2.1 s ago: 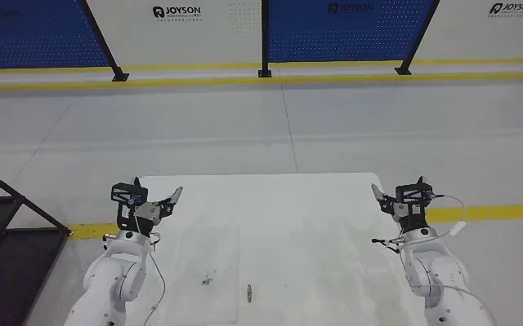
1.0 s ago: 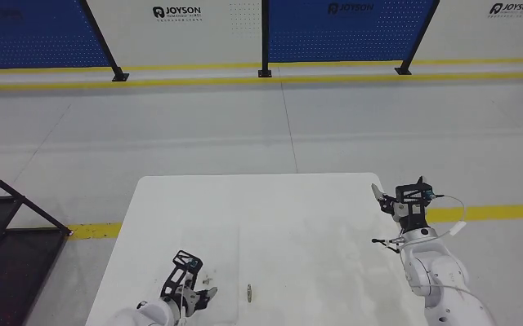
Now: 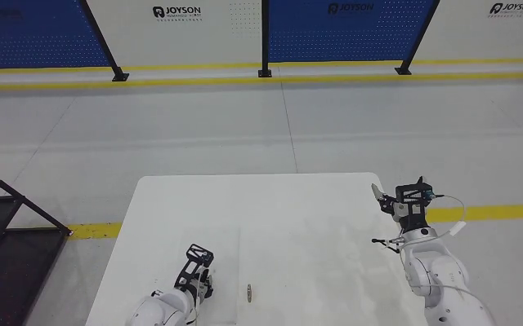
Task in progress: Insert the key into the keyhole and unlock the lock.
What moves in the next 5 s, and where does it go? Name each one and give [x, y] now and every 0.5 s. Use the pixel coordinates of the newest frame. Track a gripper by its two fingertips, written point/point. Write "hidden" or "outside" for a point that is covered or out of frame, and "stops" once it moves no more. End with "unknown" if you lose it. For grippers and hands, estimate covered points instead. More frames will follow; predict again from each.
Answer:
brass padlock: [249, 293] [249, 293] [249, 293] [249, 293] [249, 293] [249, 293] [249, 293] [249, 293] [249, 293] [249, 292] [258, 283]
robot's left gripper: [208, 276]/[212, 278] [209, 275]/[209, 275] [200, 259]/[201, 259] [191, 259]/[191, 259] [184, 262]/[184, 263] stops
robot's right gripper: [368, 186]/[420, 179] [368, 186]/[420, 179] [368, 186]/[420, 179] [368, 186]/[420, 179] [307, 277]/[345, 245] outside/[292, 285] outside/[289, 280] [242, 320]/[270, 276] [243, 304]/[257, 283] [241, 296]/[248, 286] [246, 282]/[247, 281]

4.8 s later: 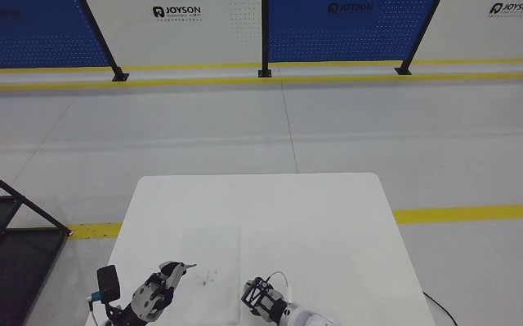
small silver key: [189, 267] [195, 263] [208, 250] [217, 245] [236, 248] [249, 245] [257, 244] stops
brass padlock: [248, 291] [271, 272] [283, 254] [287, 244] [285, 236] [282, 239] [279, 240] [277, 241] [278, 242] stops
robot's left gripper: [184, 262]/[184, 263] [190, 259]/[190, 259] [206, 239]/[207, 239] [210, 236]/[211, 236] [231, 243]/[231, 244] [247, 240]/[247, 241] [251, 239]/[251, 239] stops
robot's right gripper: [245, 288]/[245, 287] [264, 268]/[264, 267] [280, 242]/[280, 242] [279, 239]/[279, 239] [282, 228]/[282, 227] [276, 232]/[276, 231] [273, 235]/[273, 234] [271, 235]/[271, 234] [270, 237]/[269, 237] [274, 234]/[274, 233] [275, 232]/[275, 231]

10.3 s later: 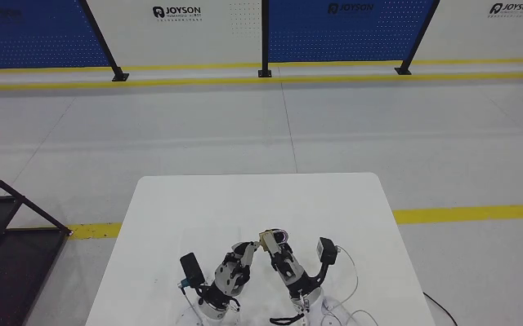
small silver key: [259, 243] [262, 245] [260, 248] [257, 250] [256, 250] [255, 249] [254, 248] [257, 247] [260, 245] [261, 253] [263, 257]
brass padlock: [273, 239] [275, 240] [272, 243] [270, 245] [269, 245] [268, 245] [268, 245] [271, 245] [274, 245] [273, 252] [275, 254]
robot's left gripper: [253, 242]/[253, 242] [245, 242]/[249, 250] [246, 247]/[247, 259] [252, 245]/[253, 255] [255, 249]/[256, 251] [254, 246]/[254, 247] [249, 245]/[250, 245] [249, 248]/[249, 248] [239, 252]/[243, 256] [218, 250]/[230, 290] [232, 255]/[243, 305]
robot's right gripper: [264, 232]/[264, 231] [267, 234]/[267, 233] [264, 236]/[264, 236] [261, 238]/[261, 238] [260, 238]/[260, 238] [259, 239]/[259, 238] [258, 239]/[258, 239] [258, 239]/[258, 239] [264, 237]/[264, 237] [263, 247]/[263, 246] [263, 245]/[263, 245]

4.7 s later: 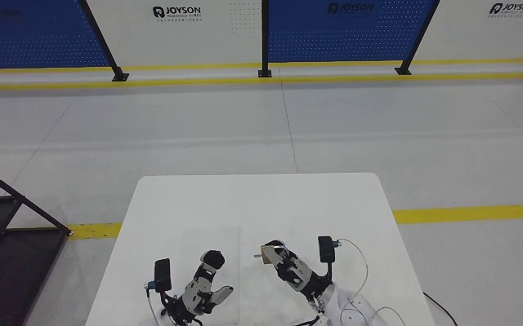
small silver key: [261, 255] [264, 258] [259, 267] [253, 271] [253, 271] [255, 269] [257, 260] [249, 259] [244, 260] [240, 260] [237, 261]
brass padlock: [274, 253] [276, 255] [270, 262] [265, 266] [265, 267] [268, 264] [270, 258] [260, 255] [254, 255] [248, 256] [245, 256]
robot's left gripper: [218, 250]/[231, 292] [237, 259]/[247, 310] [245, 263]/[250, 287] [249, 265]/[255, 283] [254, 272]/[255, 272] [253, 268]/[254, 269] [242, 255]/[257, 288] [186, 249]/[205, 291] [167, 251]/[189, 288] stops
robot's right gripper: [263, 247]/[263, 246] [265, 249]/[265, 248] [260, 257]/[260, 257] [254, 261]/[254, 261] [253, 263]/[253, 263] [254, 263]/[254, 262] [260, 250]/[261, 249] [245, 253]/[245, 253] [232, 257]/[233, 256] [224, 259]/[250, 250] [231, 259]/[259, 248]

